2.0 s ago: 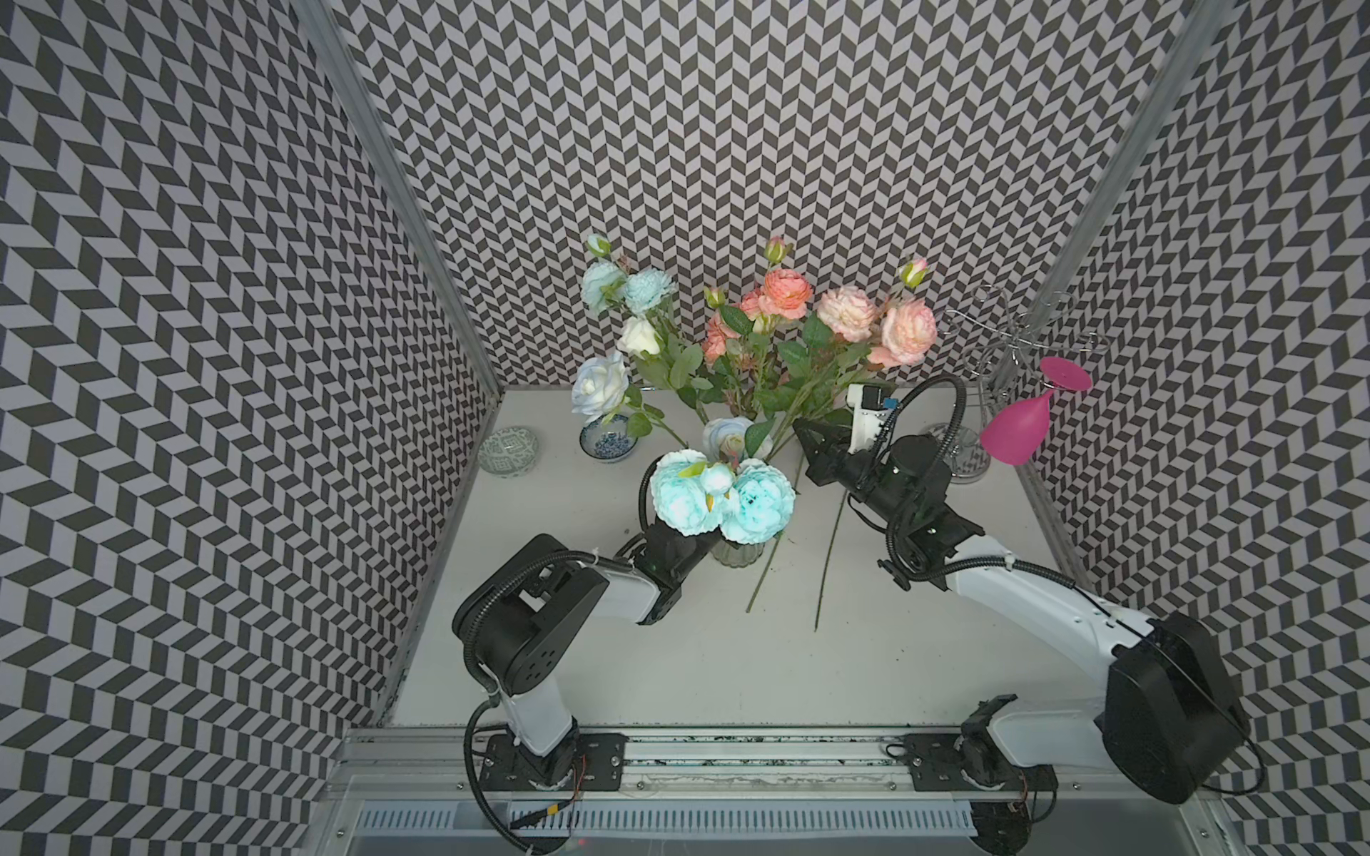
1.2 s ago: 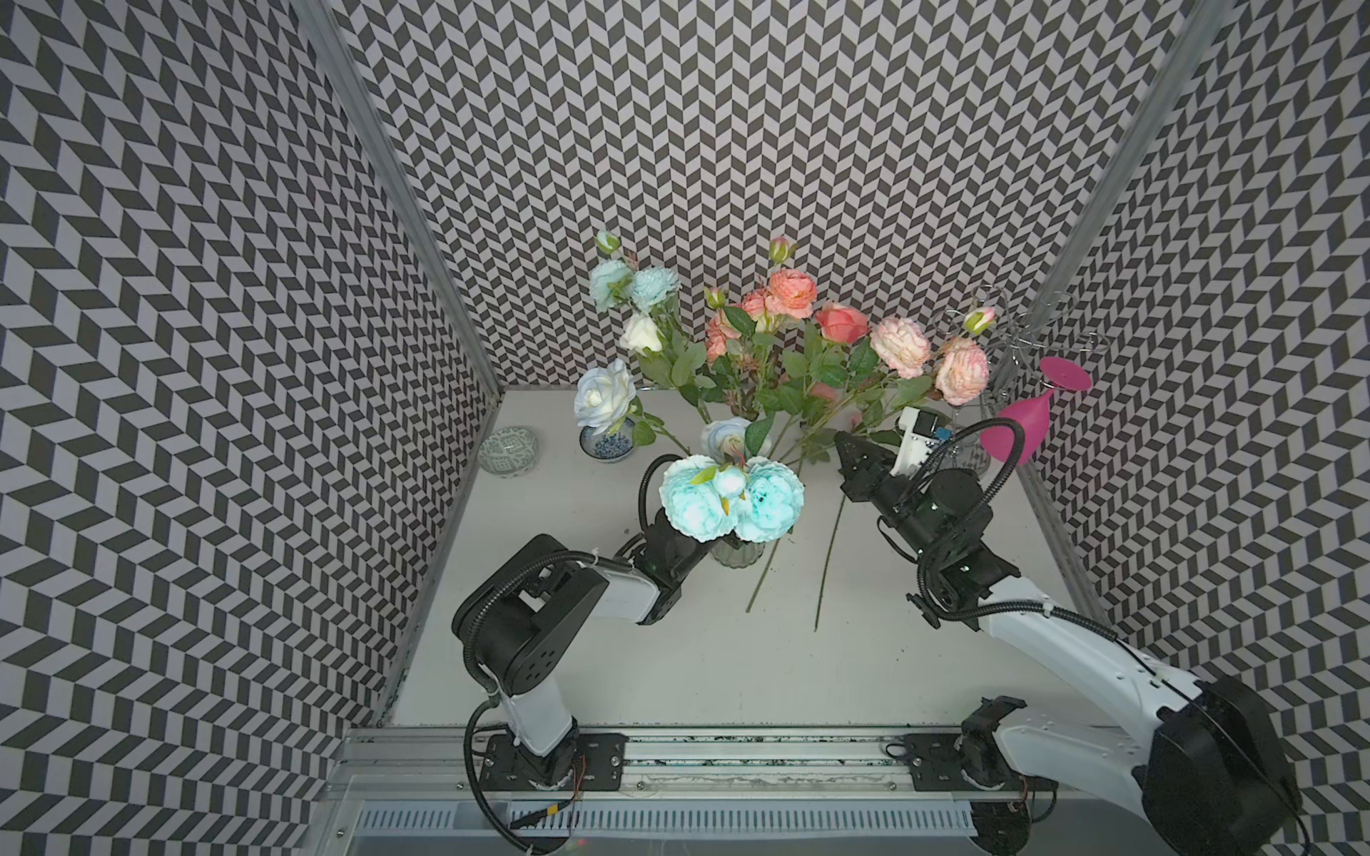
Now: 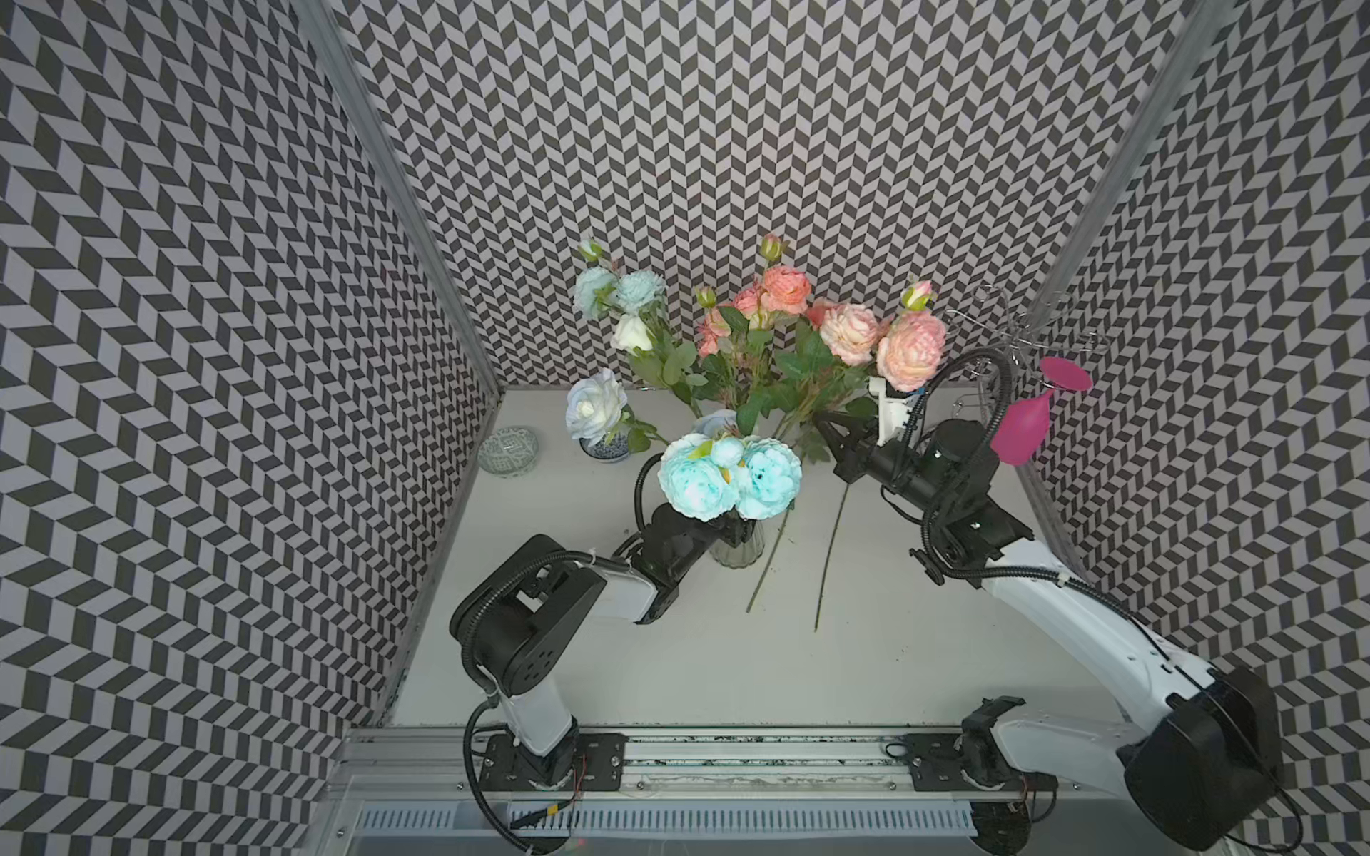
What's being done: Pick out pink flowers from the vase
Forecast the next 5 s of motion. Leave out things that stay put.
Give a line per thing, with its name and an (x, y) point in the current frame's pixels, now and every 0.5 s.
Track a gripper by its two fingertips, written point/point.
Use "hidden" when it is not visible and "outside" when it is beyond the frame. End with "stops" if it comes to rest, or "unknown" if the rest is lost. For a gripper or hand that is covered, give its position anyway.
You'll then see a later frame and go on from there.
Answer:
single pink rose: (833, 409) (853, 399) (920, 390) (1028, 380) (966, 415) (867, 470) (846, 486) (835, 486) stops
pale pink peony spray: (852, 383) (830, 398) (862, 413) (865, 395) (858, 381) (860, 382) (864, 384) (867, 388) (869, 389) (869, 389) (882, 380)
robot's right gripper: (814, 415)/(814, 415) (821, 412)/(821, 412) (875, 397)/(876, 397) (993, 391)/(994, 391) (917, 432)/(917, 432) (848, 480)/(848, 480) (843, 482)/(857, 488) (822, 490)/(837, 487) (794, 453)/(809, 445) (788, 444)/(799, 439) (786, 435)/(786, 435)

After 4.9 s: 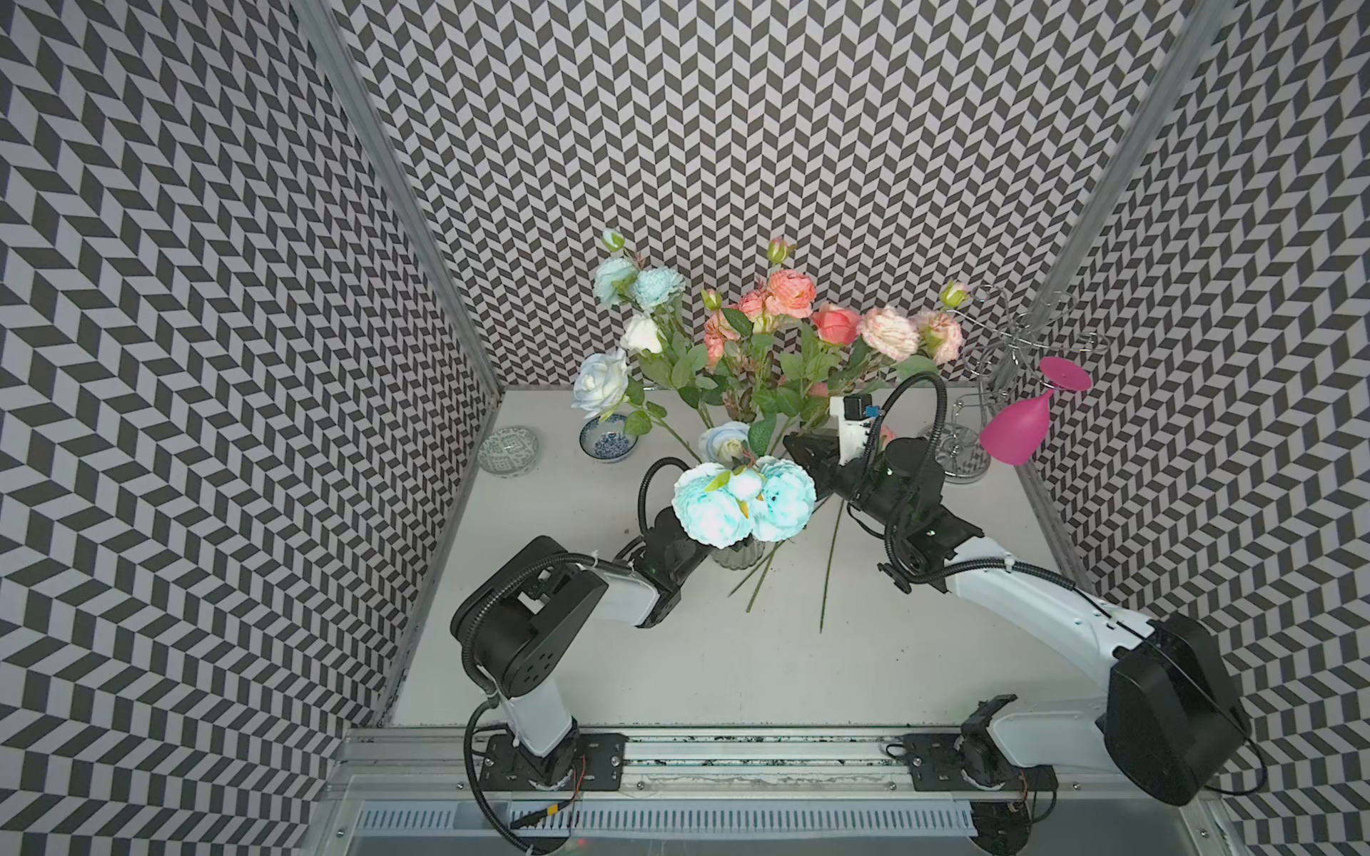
pale pink peony spray: (867, 385) (942, 359) (1130, 297) (1072, 298) (1178, 249) (1159, 267) (1096, 307) (1021, 361) (908, 414) (855, 458) (844, 470)
single deep coral rose: (798, 400) (801, 400) (911, 411) (899, 427) (902, 423) (897, 419) (886, 416) (829, 407) stops
robot's right gripper: (786, 438)/(789, 436) (827, 403)/(828, 403) (989, 339)/(990, 339) (954, 380)/(954, 380) (1007, 320)/(1008, 320) (1144, 279)/(1145, 279) (991, 381)/(992, 381) (938, 427)/(939, 427) (850, 458)/(851, 458) (826, 471)/(827, 471) (831, 456)/(848, 461)

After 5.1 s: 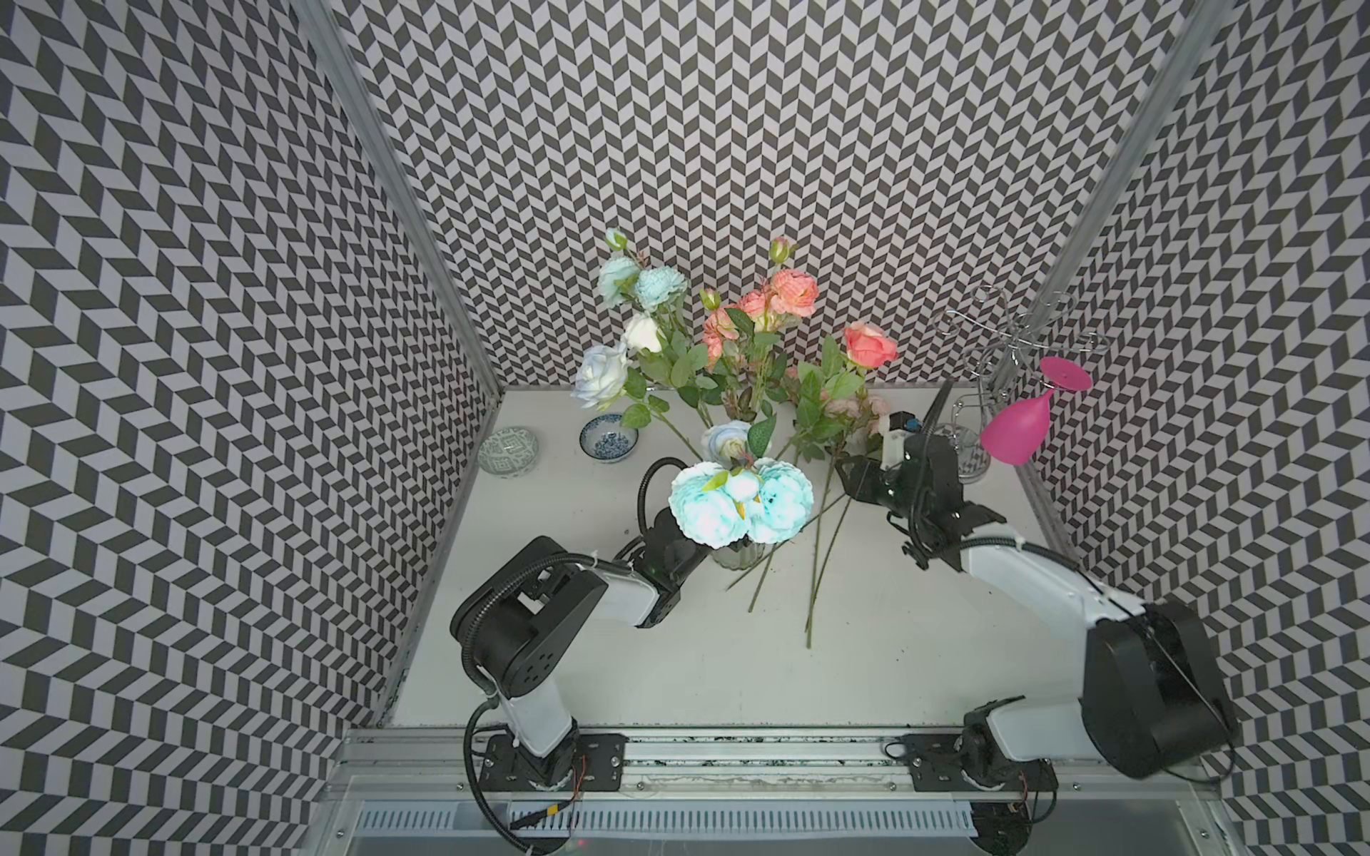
single deep coral rose: (820, 409) (820, 409) (822, 407) (884, 380) (1070, 307) (948, 346) (870, 433) (857, 467) (842, 481) stops
long salmon pink flower spray: (775, 360) (775, 360) (775, 360) (775, 360) (775, 360) (775, 360) (775, 360) (775, 360) (777, 360) (785, 375) (800, 393)
short salmon pink flower spray: (730, 389) (730, 389) (730, 389) (730, 389) (730, 389) (730, 389) (730, 389) (731, 389) (732, 389) (742, 395) (758, 403)
robot's left gripper: (738, 476)/(769, 497) (739, 476)/(770, 497) (739, 477)/(770, 498) (739, 477)/(770, 498) (739, 477)/(770, 498) (739, 477)/(770, 498) (739, 477)/(770, 498) (739, 477)/(770, 498) (740, 477)/(771, 499) (743, 485)/(771, 511) (752, 498)/(776, 529)
robot's right gripper: (836, 463)/(852, 467) (799, 468)/(815, 463) (777, 438)/(786, 435) (811, 414)/(811, 414) (1004, 304)/(1004, 304) (882, 382)/(882, 382) (843, 464)/(844, 465) (845, 472)/(847, 472) (840, 465)/(854, 470) (804, 452)/(814, 448) (767, 469)/(775, 463)

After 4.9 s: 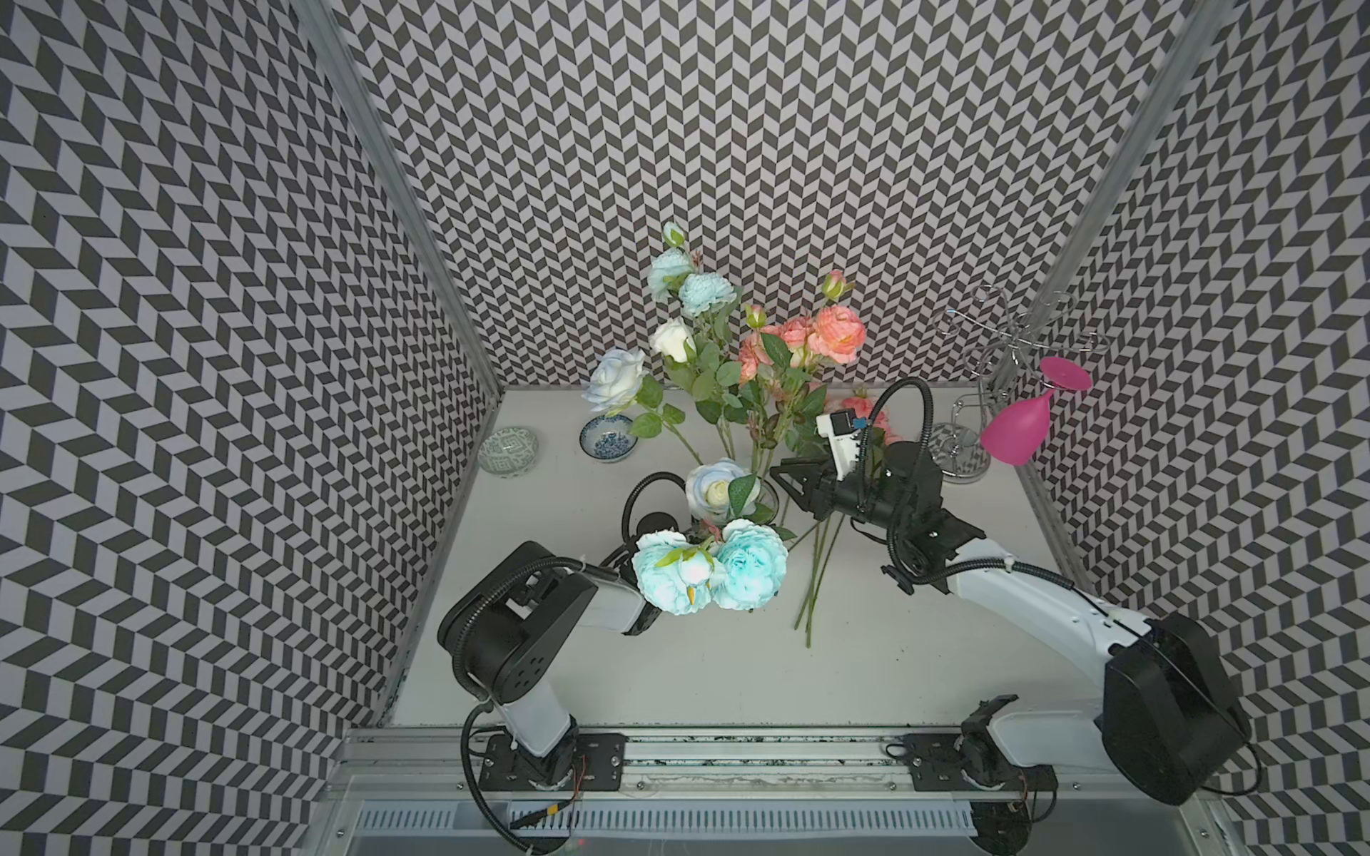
long salmon pink flower spray: (801, 394) (796, 392) (837, 387) (914, 304) (1004, 233) (894, 337) (846, 418) (826, 465) stops
robot's right gripper: (770, 471)/(779, 464) (765, 462)/(766, 461) (786, 449)/(787, 449) (840, 370)/(840, 370) (931, 311)/(932, 311) (850, 423)/(850, 423) (820, 479)/(820, 479) (818, 473)/(827, 475) (805, 454)/(819, 449) (763, 475)/(775, 466) (755, 465)/(757, 463)

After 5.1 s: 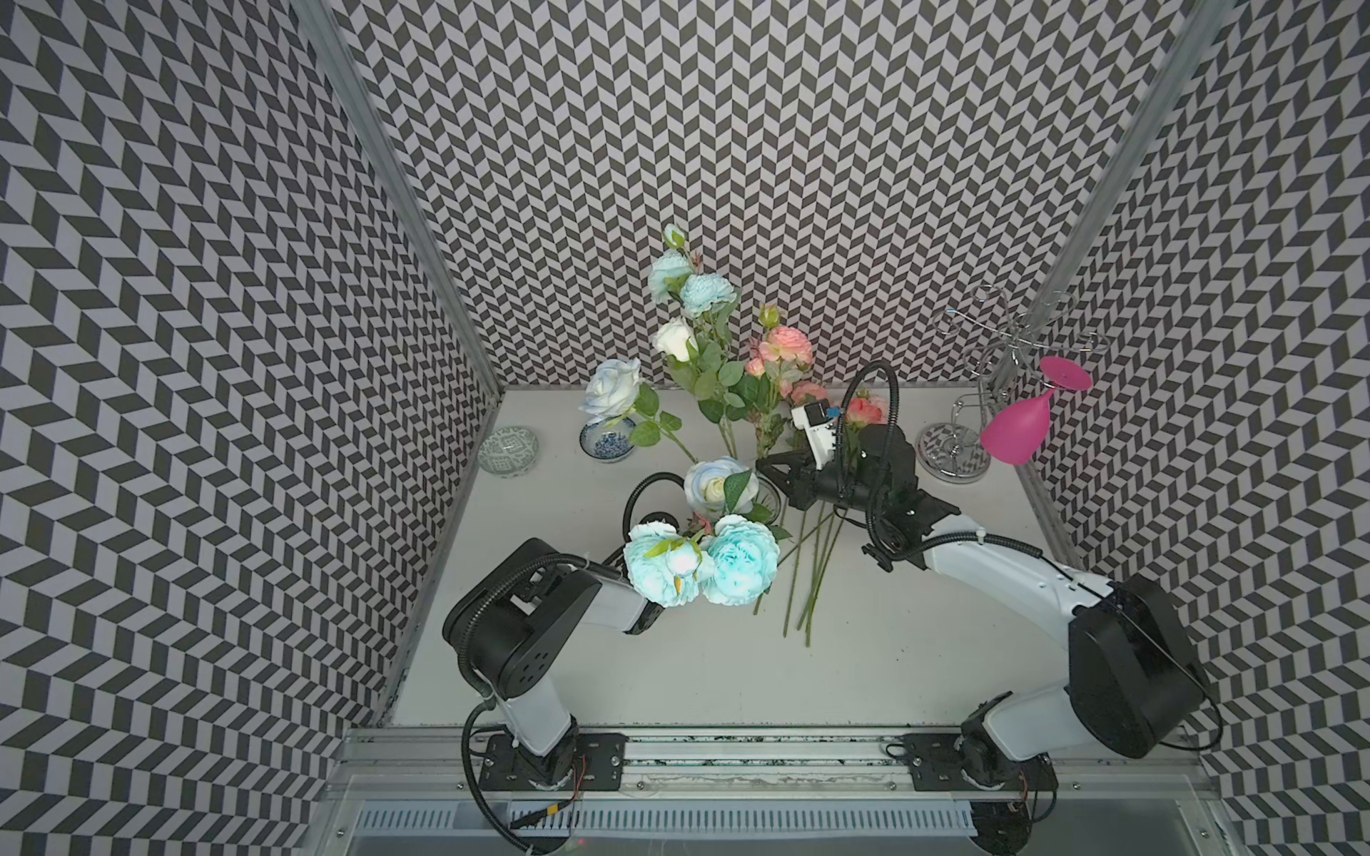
short salmon pink flower spray: (773, 400) (809, 355) (898, 280) (869, 366) (823, 452) (820, 464) stops
robot's left gripper: (755, 498)/(777, 529) (756, 497)/(779, 529) (756, 497)/(779, 529) (756, 497)/(778, 528) (756, 496)/(778, 528) (754, 495)/(777, 526) (753, 493)/(777, 522) (750, 490)/(777, 522) (742, 492)/(775, 529) (732, 494)/(770, 534) (718, 497)/(756, 539)
robot's right gripper: (756, 463)/(757, 462) (785, 423)/(785, 423) (903, 307)/(904, 307) (848, 423)/(848, 423) (818, 477)/(818, 477) (812, 457)/(826, 460) (773, 481)/(785, 479) (763, 481)/(770, 479) stops

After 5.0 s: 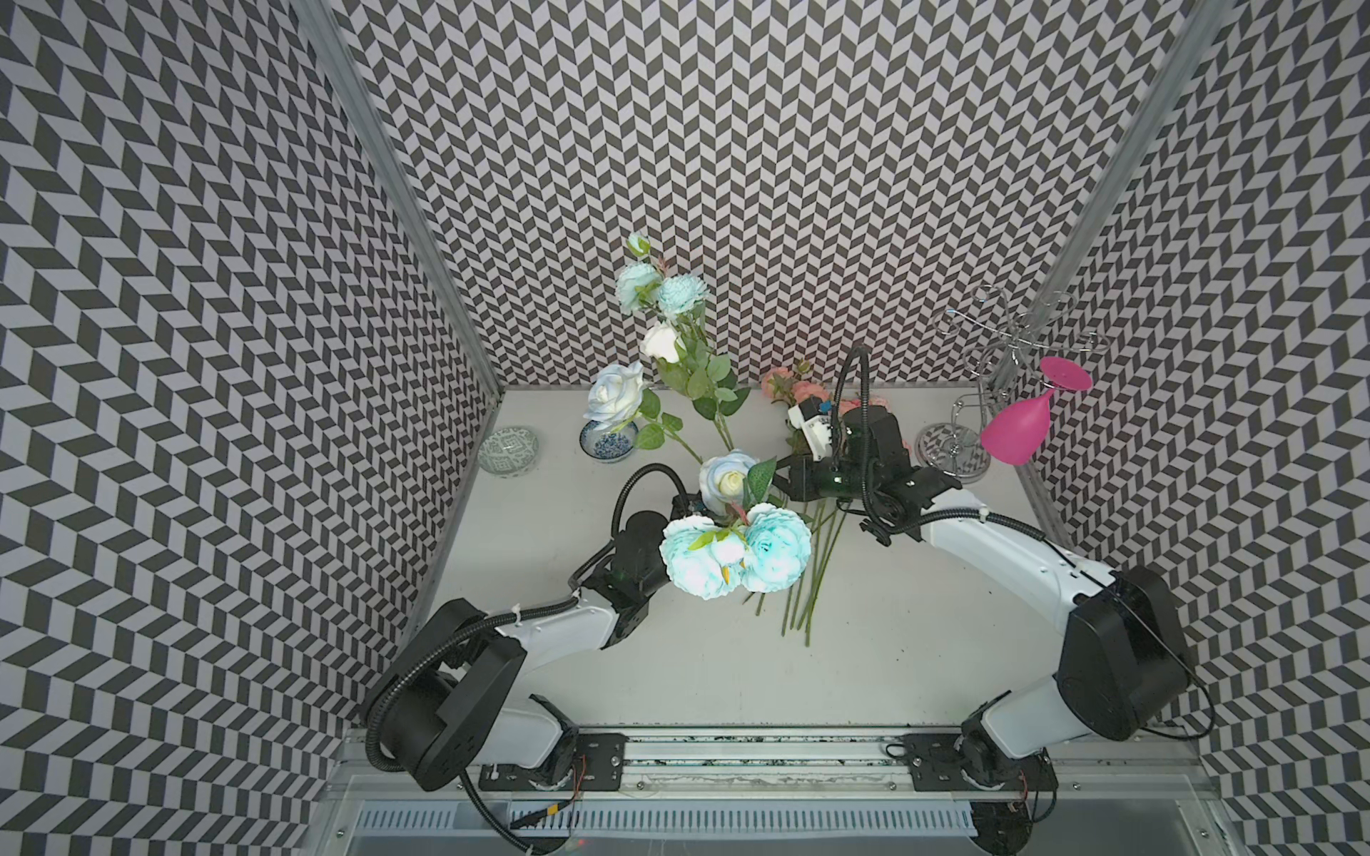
robot's left gripper: (719, 496)/(758, 538) (691, 508)/(733, 547) (627, 505)/(675, 516) (541, 480)/(597, 469) (518, 514)/(572, 498) (526, 495)/(580, 484) (552, 490)/(607, 489) (551, 488)/(605, 487) (575, 488)/(583, 488) (552, 488)/(606, 487) (552, 487)/(606, 487)
robot's right gripper: (762, 473)/(764, 473) (762, 472)/(765, 472) (769, 461)/(788, 457) (885, 425)/(936, 436) (897, 483)/(953, 493) (922, 483)/(978, 492) (911, 483)/(966, 487) stops

